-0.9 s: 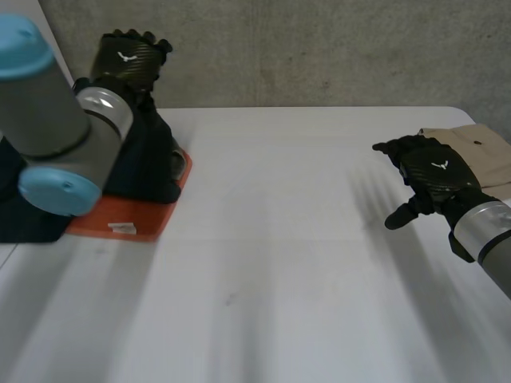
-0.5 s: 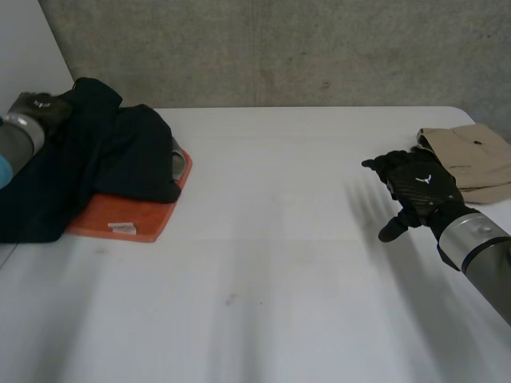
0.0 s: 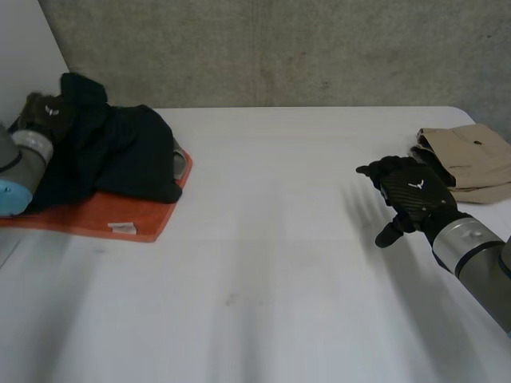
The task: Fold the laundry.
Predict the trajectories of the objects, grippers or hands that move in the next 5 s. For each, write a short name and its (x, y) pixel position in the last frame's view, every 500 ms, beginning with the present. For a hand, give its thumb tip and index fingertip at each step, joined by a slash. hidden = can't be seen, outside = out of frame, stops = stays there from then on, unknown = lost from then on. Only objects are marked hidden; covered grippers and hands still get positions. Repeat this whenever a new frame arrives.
black shorts: (94, 153) (244, 94) (260, 188) (261, 207) (252, 176) (243, 146) (240, 155) (240, 191) (237, 194) (225, 180) (224, 174)
left black-gloved robot hand: (65, 134)/(73, 114) outside (181, 203)/(214, 125) (174, 171)/(202, 104) (162, 117)/(183, 69) (150, 63)/(163, 34) (152, 90)/(166, 56) (162, 170)/(184, 116) (200, 311)/(222, 275) (183, 213)/(194, 195) (170, 177)/(180, 159)
right black-gloved robot hand: (378, 243)/(357, 169) (403, 219)/(390, 144) (375, 193)/(336, 121) (368, 154)/(326, 93) (374, 106)/(346, 60) (381, 58)/(365, 27) (378, 89)/(364, 57) (369, 172)/(348, 129) (344, 268)/(324, 244) (314, 217)/(303, 194) (320, 169)/(309, 150)

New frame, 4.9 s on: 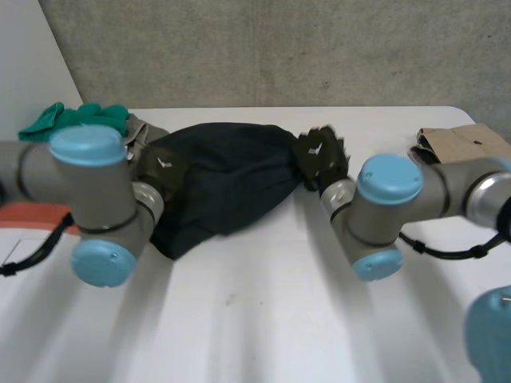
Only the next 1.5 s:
black shorts: (220, 181) (243, 145) (278, 70) (262, 137)
left black-gloved robot hand: (180, 198)/(190, 179) (132, 96)/(140, 81) outside (177, 117)/(186, 102)
right black-gloved robot hand: (310, 187)/(299, 168) (360, 99)/(350, 82) outside (380, 132)/(368, 117)

